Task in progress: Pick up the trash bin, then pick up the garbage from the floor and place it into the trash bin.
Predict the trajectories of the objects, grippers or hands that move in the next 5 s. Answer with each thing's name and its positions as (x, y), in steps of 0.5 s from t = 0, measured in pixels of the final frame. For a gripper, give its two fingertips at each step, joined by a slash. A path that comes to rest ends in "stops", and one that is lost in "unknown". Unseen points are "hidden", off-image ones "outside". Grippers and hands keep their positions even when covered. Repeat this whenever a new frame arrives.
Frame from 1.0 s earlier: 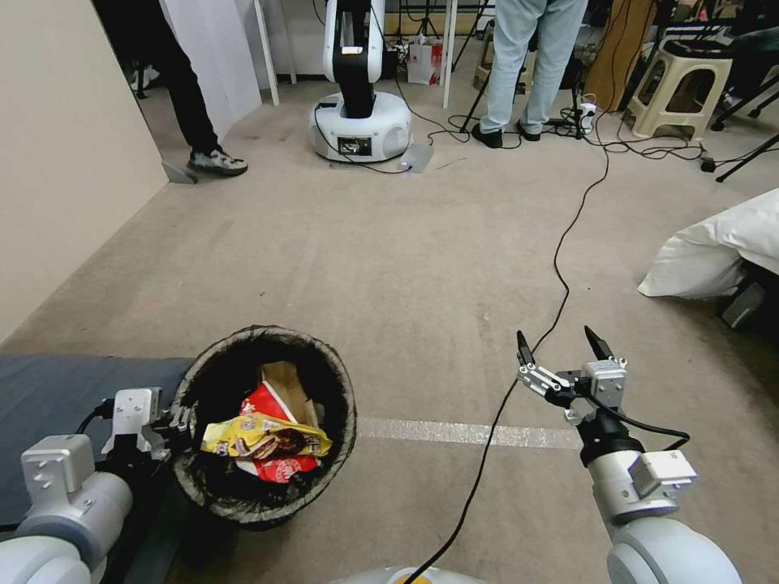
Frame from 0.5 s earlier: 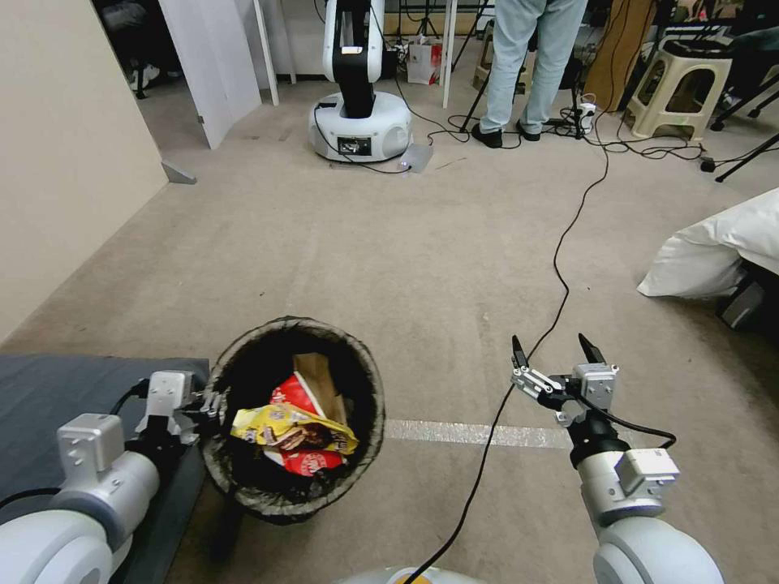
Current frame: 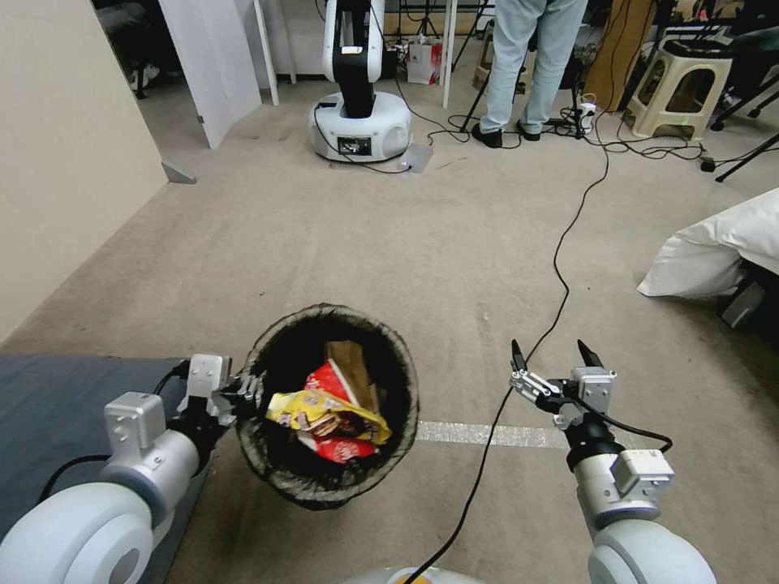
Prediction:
black-lined trash bin with wrappers: (327, 406) (345, 414) (354, 426) (355, 437) (354, 441) (351, 443) stops
robot's left gripper: (267, 358)/(268, 358) (283, 376)/(284, 376) (295, 397)/(296, 397) (297, 412)/(298, 412) (297, 420)/(297, 420) (288, 423)/(307, 418) (272, 425)/(317, 414) (258, 406)/(308, 394) (166, 333)/(238, 327) (116, 348)/(208, 342) (118, 353)/(210, 347)
robot's right gripper: (579, 343)/(515, 343) (584, 345)/(520, 343) (586, 346)/(523, 343) (585, 347)/(522, 344) (581, 350)/(518, 346) (579, 351)/(517, 347) (579, 351)/(517, 347) (577, 347)/(515, 343) (596, 345)/(530, 341) (636, 360)/(559, 355) (646, 371)/(565, 365)

